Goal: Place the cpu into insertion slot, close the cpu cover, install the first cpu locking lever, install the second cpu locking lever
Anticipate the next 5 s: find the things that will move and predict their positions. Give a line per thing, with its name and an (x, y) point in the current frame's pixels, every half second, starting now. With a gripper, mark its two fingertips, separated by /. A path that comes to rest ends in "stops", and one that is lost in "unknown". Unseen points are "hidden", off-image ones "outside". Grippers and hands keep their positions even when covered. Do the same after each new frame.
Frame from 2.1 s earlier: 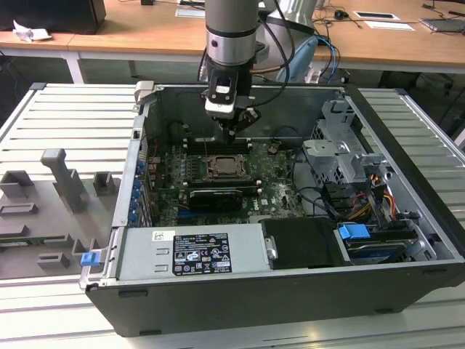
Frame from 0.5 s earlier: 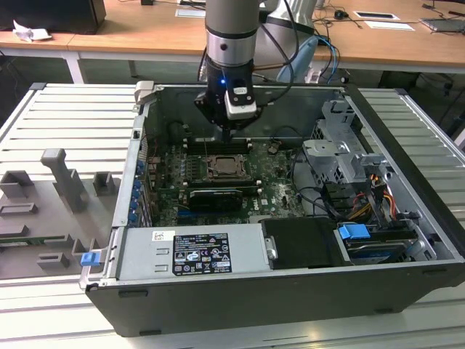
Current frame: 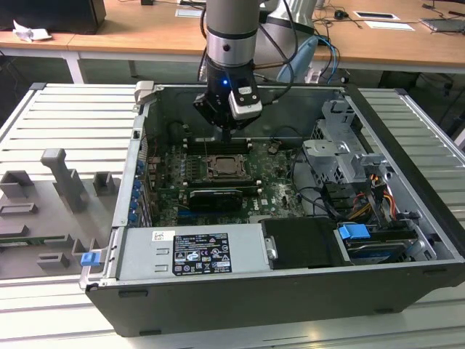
gripper: (226, 144)/(226, 144) (226, 145)/(226, 145) (226, 146)/(225, 146) (222, 147)/(222, 147) (217, 147)/(217, 147) (210, 146)/(209, 146) (204, 146)/(204, 146) (198, 146)/(198, 146) (197, 143)/(197, 143) (198, 141)/(197, 141) (207, 141)/(206, 141)

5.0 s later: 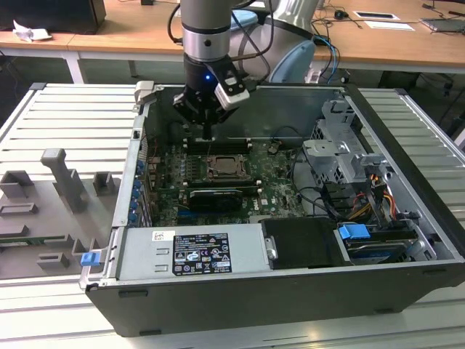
thin metal cpu locking lever: (210, 146) (213, 147) (216, 148) (219, 148) (222, 149) (222, 150) (223, 151) (223, 152) stops
gripper: (207, 141)/(206, 141) (215, 142)/(215, 142) (217, 141)/(217, 141) (219, 146)/(219, 146) (222, 147)/(221, 147) (223, 148)/(223, 148) (225, 149)/(225, 149) (228, 150)/(228, 150) (230, 151)/(230, 151) stops

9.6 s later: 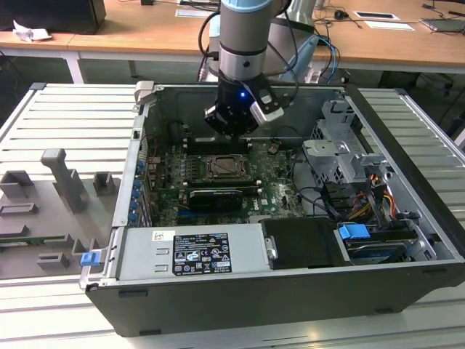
gripper: (233, 149)/(233, 149) (234, 144)/(234, 144) (235, 151)/(235, 151) (236, 162)/(236, 162) (236, 168)/(236, 168) (231, 171)/(231, 172) (221, 175)/(221, 175) (216, 180)/(216, 180) (214, 181)/(214, 181) (212, 183)/(211, 183) (209, 183)/(209, 183)

